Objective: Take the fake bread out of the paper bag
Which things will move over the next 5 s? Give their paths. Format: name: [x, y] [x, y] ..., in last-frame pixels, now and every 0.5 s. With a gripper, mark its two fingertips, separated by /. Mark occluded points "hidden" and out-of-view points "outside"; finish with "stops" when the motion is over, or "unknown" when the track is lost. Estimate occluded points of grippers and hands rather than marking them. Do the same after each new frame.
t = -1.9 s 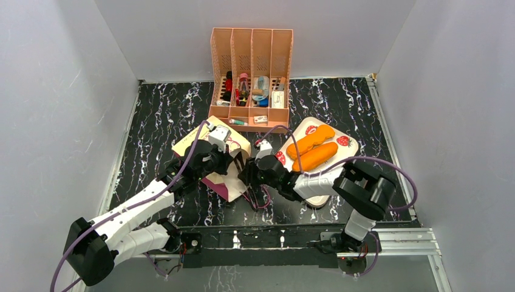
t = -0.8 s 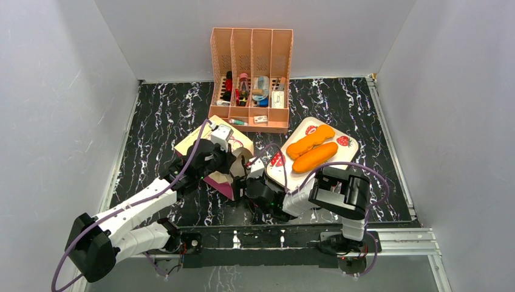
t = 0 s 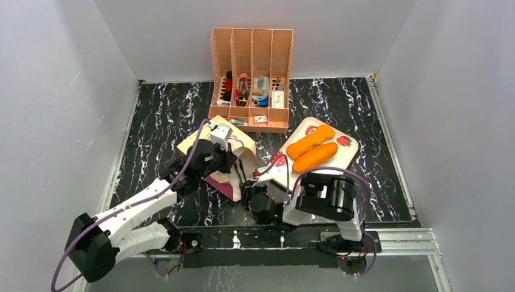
paper bag: [218, 157] [218, 157] [217, 157] [217, 157] [215, 156] [213, 156] [213, 156] [213, 156] [211, 156] [207, 154] [206, 156]
black-tipped metal tongs: [245, 186] [253, 179] [245, 178] [244, 176] [239, 171] [237, 173] [235, 175] [231, 175] [227, 174] [226, 168] [229, 168]
robot's right gripper: [241, 184]/[245, 183] [247, 178]/[250, 177] [246, 176]/[248, 177] [239, 176]/[240, 178] [239, 171]/[241, 174] [235, 166]/[237, 170] [232, 170]/[234, 174] [231, 171]/[234, 174] [227, 169]/[229, 173] [226, 166]/[228, 170] [221, 163]/[222, 163]

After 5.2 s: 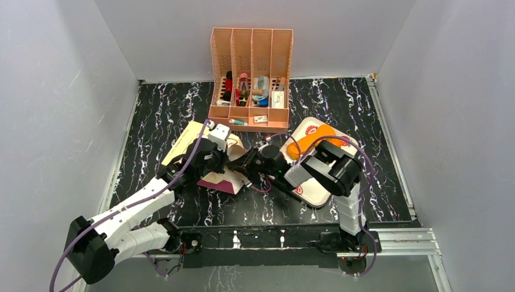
brown bread slice: hidden hidden [236, 154] [255, 156] [287, 148] [307, 150] [311, 152] stops
black-tipped metal tongs: [231, 168] [245, 173] [258, 176] [279, 185] [300, 184] [310, 186] [310, 179] [299, 178] [277, 183] [256, 188] [239, 190]
robot's left gripper: [228, 157]/[228, 157] [225, 156]/[225, 156] [224, 147]/[224, 147] [218, 143]/[218, 143] [216, 144]/[216, 144] [217, 145]/[217, 145] [218, 145]/[218, 145] [218, 145]/[218, 145] [226, 146]/[226, 146] [228, 149]/[228, 149] [228, 151]/[228, 151]
robot's right gripper: [228, 165]/[228, 166] [239, 170]/[240, 170] [254, 177]/[255, 177] [276, 178]/[276, 179] [298, 173]/[299, 174] [308, 174]/[312, 179] [310, 175]/[315, 181] [309, 172]/[313, 176] [272, 169]/[277, 170] [253, 180]/[258, 179] [238, 189]/[243, 187]

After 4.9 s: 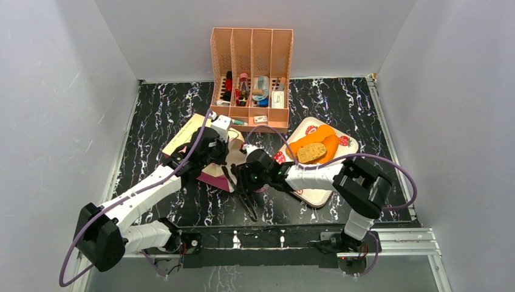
paper bag: [205, 152] [204, 155] [201, 160] [202, 161] [202, 161] [201, 161] [200, 161] [199, 161] [198, 160] [196, 160] [193, 160]
black-tipped metal tongs: [240, 192] [236, 185] [231, 182] [232, 185] [231, 188] [224, 183] [217, 178] [215, 176] [215, 176] [213, 174] [211, 172]
robot's left gripper: [229, 152]/[229, 152] [227, 162]/[227, 162] [222, 167]/[222, 167] [222, 167]/[222, 167] [223, 167]/[223, 167] [223, 167]/[223, 167] [220, 166]/[220, 166] [220, 166]/[220, 166] [217, 164]/[217, 164] [209, 160]/[209, 160] [214, 161]/[214, 161]
robot's right gripper: [236, 189]/[241, 187] [231, 182]/[238, 179] [225, 181]/[234, 176] [227, 188]/[237, 182] [229, 190]/[233, 187] [220, 187]/[225, 184] [223, 185]/[228, 182] [219, 182]/[224, 179] [214, 179]/[219, 176] [208, 175]/[209, 175] [214, 180]/[215, 180]

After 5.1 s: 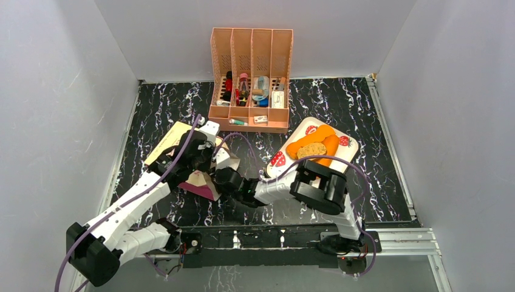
paper bag: [192, 160] [204, 164] [205, 164] [205, 164] [205, 161] [202, 158] [200, 155] [195, 155] [196, 155] [200, 154] [205, 152]
black-tipped metal tongs: [211, 172] [218, 175] [220, 176] [221, 178] [220, 178] [216, 177] [212, 175] [207, 175] [207, 174] [210, 175] [215, 177]
robot's left gripper: [211, 160]/[211, 160] [220, 164]/[220, 164] [220, 164]/[220, 164] [219, 161]/[219, 161] [219, 163]/[219, 163] [220, 164]/[220, 164] [225, 155]/[225, 155] [217, 156]/[217, 156] [214, 161]/[214, 161] stops
robot's right gripper: [211, 179]/[212, 178] [224, 186]/[225, 185] [223, 185]/[224, 185] [221, 180]/[222, 180] [217, 178]/[218, 178] [214, 179]/[214, 179] [211, 188]/[211, 188] [202, 187]/[202, 187] [200, 185]/[201, 185] [203, 183]/[204, 184] [211, 181]/[212, 181]

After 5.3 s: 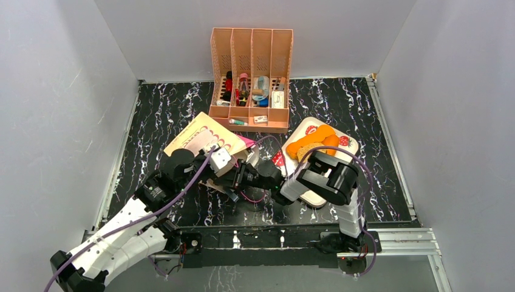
paper bag: [208, 151] [206, 153] [204, 154] [203, 156] [202, 156] [200, 155] [198, 155] [194, 156] [189, 157] [192, 157] [197, 157]
black-tipped metal tongs: [217, 178] [220, 179] [223, 180] [224, 182] [224, 184] [220, 182] [216, 181] [213, 182] [208, 183] [216, 186] [226, 190]
robot's right gripper: [215, 180]/[215, 181] [231, 165]/[232, 166] [224, 179]/[225, 179] [222, 186]/[224, 187] [220, 191]/[222, 192] [212, 187]/[215, 188] [212, 188]/[215, 189] [210, 190]/[213, 191] [202, 191]/[204, 192] [215, 191]/[215, 191] [225, 190]/[226, 190]

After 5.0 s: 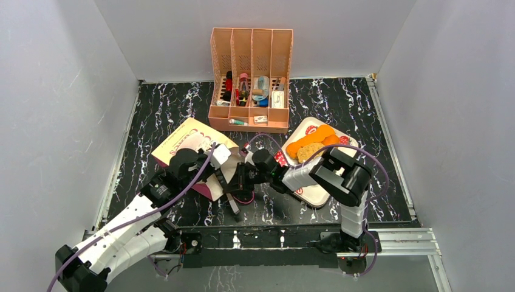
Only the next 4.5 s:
paper bag: [197, 157] [196, 157] [196, 156] [196, 156] [196, 155] [215, 158] [229, 158] stops
black-tipped metal tongs: [226, 190] [222, 187] [216, 184] [214, 180] [211, 172] [227, 184] [236, 191] [232, 188] [228, 187] [228, 187]
robot's left gripper: [215, 160]/[215, 160] [217, 159]/[217, 159] [217, 160]/[217, 160] [217, 161]/[217, 161] [215, 160]/[215, 160] [231, 161]/[231, 161] [232, 162]/[232, 162] [232, 164]/[232, 164] stops
robot's right gripper: [224, 191]/[224, 191] [214, 181]/[216, 182] [213, 189]/[216, 189] [214, 183]/[221, 181] [213, 190]/[229, 176] [233, 194]/[250, 177] [233, 192]/[248, 179] [231, 195]/[244, 183] [230, 192]/[237, 187] [233, 189]/[236, 187]

